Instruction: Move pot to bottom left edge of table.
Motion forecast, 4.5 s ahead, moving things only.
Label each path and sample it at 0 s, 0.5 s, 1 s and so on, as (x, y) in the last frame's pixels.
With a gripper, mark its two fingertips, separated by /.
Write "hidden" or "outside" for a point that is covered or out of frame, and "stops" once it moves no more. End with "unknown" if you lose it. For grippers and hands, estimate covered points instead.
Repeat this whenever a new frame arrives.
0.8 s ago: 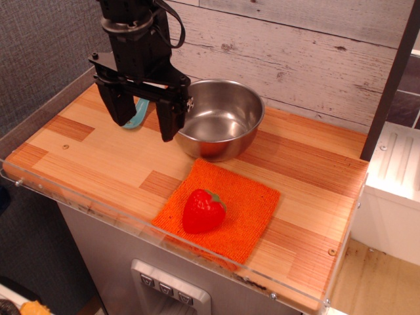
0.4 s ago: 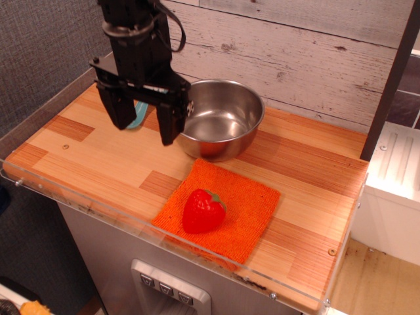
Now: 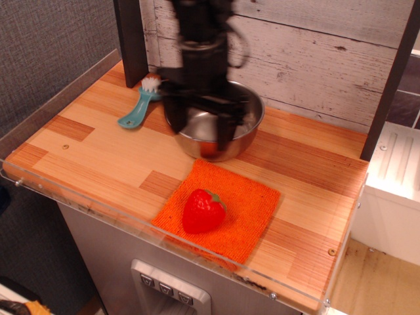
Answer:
steel pot: (215, 120) (215, 120) (212, 119) (209, 119) (199, 119) (180, 108) (96, 110) (63, 134) (65, 141) (73, 140)
black robot gripper: (177, 133)/(221, 150) (225, 126)/(267, 145) (229, 132)/(259, 147) (234, 138)/(251, 149) (228, 133)/(241, 142) (213, 117)/(222, 123) (132, 120)/(142, 125) (98, 141)/(108, 147) (98, 147)/(109, 154) (96, 148)/(116, 154)

